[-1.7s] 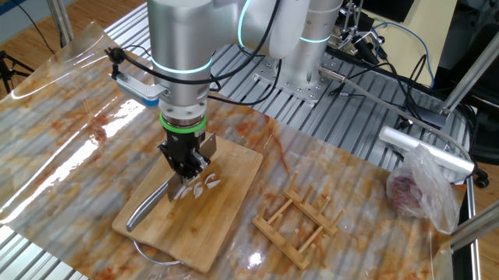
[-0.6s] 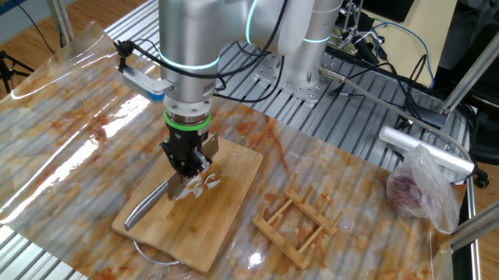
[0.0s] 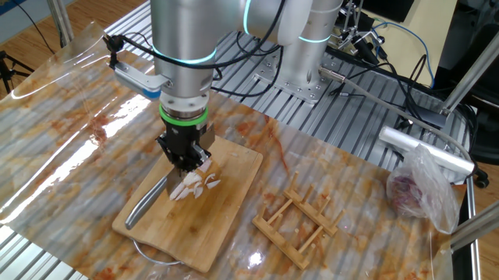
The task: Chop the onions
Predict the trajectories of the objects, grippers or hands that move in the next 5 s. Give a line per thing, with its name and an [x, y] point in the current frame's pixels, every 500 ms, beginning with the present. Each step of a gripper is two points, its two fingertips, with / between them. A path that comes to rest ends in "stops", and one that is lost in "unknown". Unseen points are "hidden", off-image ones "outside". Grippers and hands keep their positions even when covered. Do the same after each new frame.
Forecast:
steel cleaver: [174, 174] [173, 172] [173, 177] [175, 180] [174, 180] [173, 181] [173, 182] [176, 177] [197, 170] [216, 166] [243, 165]
gripper: [183, 176]/[183, 175] [180, 173]/[180, 173] [182, 178]/[181, 178] [183, 181]/[182, 181] [184, 181]/[183, 180] [185, 182]/[185, 182] [181, 186]/[181, 185] [180, 176]/[180, 176] [198, 171]/[197, 171] [234, 169]/[234, 168] [263, 168]/[263, 168]

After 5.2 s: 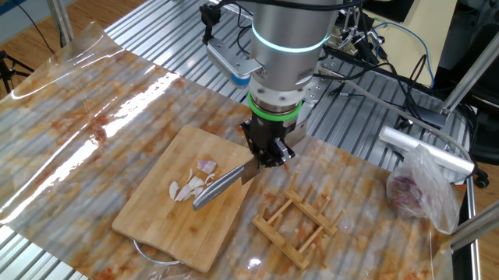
steel cleaver: [254, 164] [254, 166] [255, 165] [256, 167] [262, 170] [275, 177] [275, 186] [274, 193] [272, 203] [271, 206] [271, 210]
gripper: [263, 168]/[262, 168] [263, 168]/[263, 167] [263, 168]/[262, 168] [263, 169]/[262, 168] [270, 172]/[270, 172] [282, 181]/[282, 181] [282, 192]/[282, 192] [282, 200]/[282, 200] [281, 209]/[280, 208] [279, 212]/[279, 211] [277, 214]/[277, 214]

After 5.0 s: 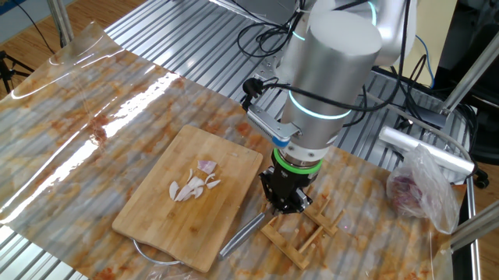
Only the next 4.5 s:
gripper: [276, 215]/[276, 214] [275, 216]/[275, 216] [274, 218]/[274, 217] [274, 218]/[274, 218] [279, 220]/[273, 214] [287, 206]/[280, 200] [280, 186]/[267, 175] [245, 174]/[237, 169] [212, 168]/[204, 164] [193, 164]/[193, 164]

